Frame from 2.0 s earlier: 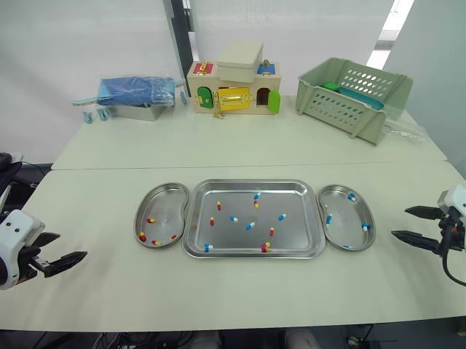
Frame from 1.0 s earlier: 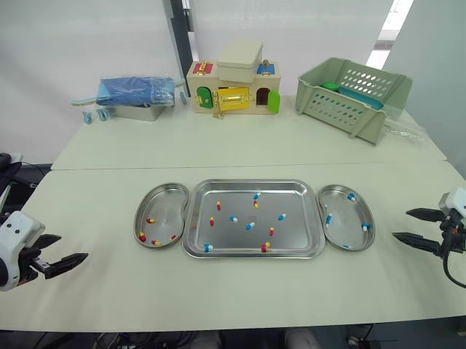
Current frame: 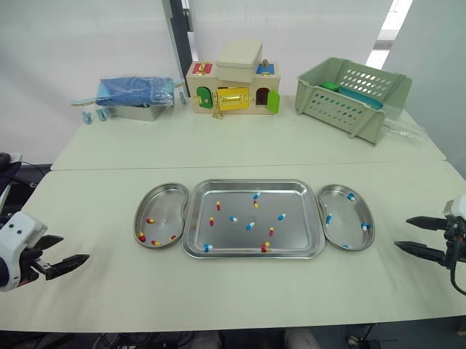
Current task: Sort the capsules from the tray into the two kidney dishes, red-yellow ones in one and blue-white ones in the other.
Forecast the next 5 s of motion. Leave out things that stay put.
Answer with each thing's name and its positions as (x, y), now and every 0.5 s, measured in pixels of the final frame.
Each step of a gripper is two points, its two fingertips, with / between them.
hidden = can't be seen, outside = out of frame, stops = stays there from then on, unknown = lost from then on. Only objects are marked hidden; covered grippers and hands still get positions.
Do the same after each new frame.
left gripper: (64, 238)/(90, 256) (116, 254)/(134, 282) (144, 261)/(163, 294) (157, 264)/(182, 296) (163, 263)/(191, 293) (162, 262)/(192, 288) (160, 261)/(191, 286) (158, 261)/(190, 284) (157, 260)/(189, 282) stops
right gripper: (406, 220)/(394, 242) (402, 222)/(392, 245) (392, 214)/(386, 238) (379, 198)/(379, 224) (317, 189)/(318, 215) (248, 208)/(242, 231) (217, 219)/(209, 238) (211, 226)/(205, 238) (210, 232)/(205, 243) (209, 238)/(205, 247) (208, 242)/(207, 249)

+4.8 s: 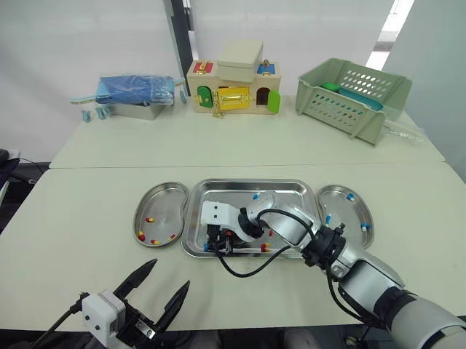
blue-white capsule: (208, 246) (208, 246) (207, 245) (281, 219) (312, 218) (342, 217) (355, 218) (354, 218) (352, 217) (350, 216) (348, 215)
left gripper: (157, 258)/(189, 280) (157, 257)/(189, 278) (157, 258)/(189, 279) (178, 264)/(205, 297) (184, 261)/(209, 298) (191, 259)/(213, 298) (167, 259)/(190, 293) (140, 257)/(165, 286) (151, 229)/(169, 261) (185, 204)/(191, 237) (206, 204)/(207, 225)
right gripper: (208, 241)/(206, 249) (208, 244)/(208, 249) (208, 243)/(207, 247) (282, 217)/(280, 222) (320, 214)/(313, 225) (358, 211)/(345, 228) (361, 239)/(351, 270) (345, 261)/(335, 299) (336, 257)/(322, 292) (332, 253)/(315, 285) (329, 252)/(311, 284)

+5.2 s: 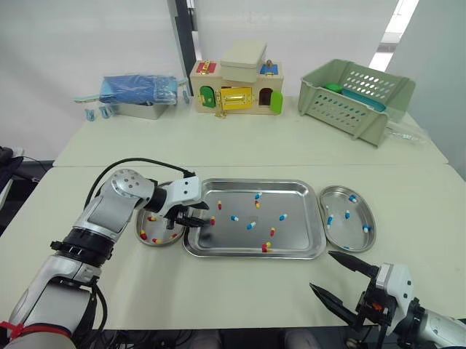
red-yellow capsule: (213, 220) hidden hidden (240, 196) (240, 195) (241, 195) (242, 195) stops
left gripper: (210, 208)/(211, 222) (212, 212)/(213, 223) (215, 216)/(214, 224) (216, 219)/(215, 224) (209, 195)/(211, 210) (214, 185)/(223, 208) (219, 192)/(232, 210) (218, 196)/(233, 208) (217, 201)/(233, 206) (220, 201)/(231, 204) (223, 201)/(228, 202)
right gripper: (328, 252)/(309, 284) (327, 255)/(309, 286) (327, 258)/(308, 289) (327, 258)/(308, 290) (327, 259)/(308, 290) (327, 260)/(308, 291) (328, 261)/(309, 292) (330, 260)/(311, 292) stops

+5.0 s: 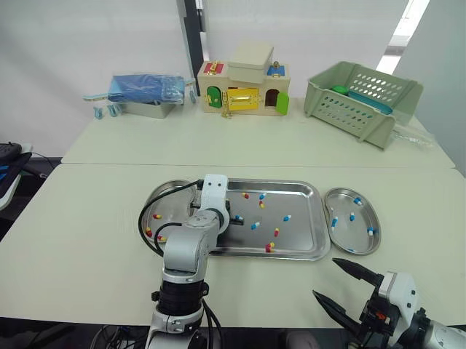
left gripper: (223, 201)/(228, 202) (203, 202)/(210, 203) (183, 203)/(192, 204) (163, 204)/(173, 205) (138, 204)/(162, 214) (95, 234)/(112, 260) (73, 253)/(92, 282) (128, 258)/(145, 293) (179, 266)/(200, 302) (172, 258)/(202, 285) (166, 259)/(198, 283)
right gripper: (332, 259)/(312, 290) (330, 256)/(312, 289) (329, 254)/(311, 287) (327, 252)/(311, 286) (345, 246)/(332, 278) (393, 239)/(385, 269) (414, 229)/(404, 254) (388, 210)/(382, 236) (316, 185)/(311, 211) (251, 196)/(241, 218) (235, 205)/(227, 221)

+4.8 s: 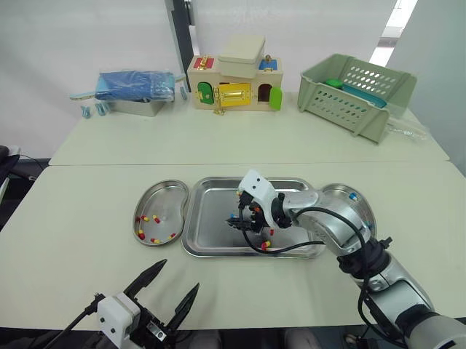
blue-white capsule: (234, 217) (234, 217) (232, 216) (268, 209) (333, 211) (358, 226) hidden (365, 234) stops
left gripper: (167, 259)/(199, 283) (164, 259)/(196, 283) (164, 258)/(196, 283) (175, 258)/(204, 289) (192, 257)/(214, 298) (196, 256)/(216, 298) (195, 254)/(215, 296) (175, 245)/(198, 278) (187, 214)/(200, 248) (204, 185)/(208, 218) (233, 174)/(234, 200)
right gripper: (236, 203)/(226, 221) (234, 209)/(228, 221) (232, 213)/(230, 219) (269, 207)/(268, 212) (333, 209)/(332, 213) (358, 207)/(348, 217) (360, 206)/(344, 228) (350, 253)/(338, 286) (341, 257)/(325, 290) (333, 260)/(314, 292) (331, 260)/(312, 292)

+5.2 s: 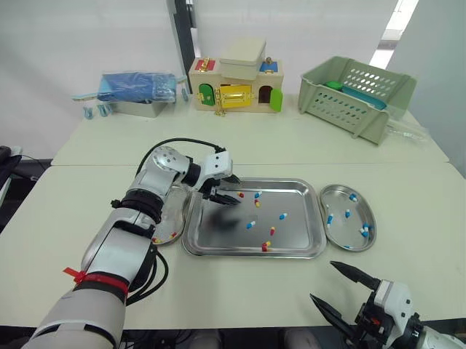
red-yellow capsule: (240, 194) (240, 194) (240, 194) (240, 195) (233, 189) (209, 185) (173, 201) (156, 207) (155, 209) stops
left gripper: (241, 182)/(241, 202) (242, 188)/(243, 202) (243, 190)/(245, 203) (242, 192)/(243, 200) (234, 187)/(234, 191) (211, 184)/(210, 188) (175, 201)/(177, 206) (155, 203)/(167, 218) (152, 201)/(168, 220) (116, 215)/(136, 234) (64, 238)/(91, 260)
right gripper: (330, 262)/(309, 294) (328, 265)/(308, 297) (325, 265)/(304, 297) (324, 265)/(303, 297) (323, 265)/(303, 298) (321, 262)/(302, 296) (317, 254)/(301, 289) (316, 251)/(300, 287) (318, 253)/(301, 289) (344, 252)/(329, 285) (382, 248)/(369, 277)

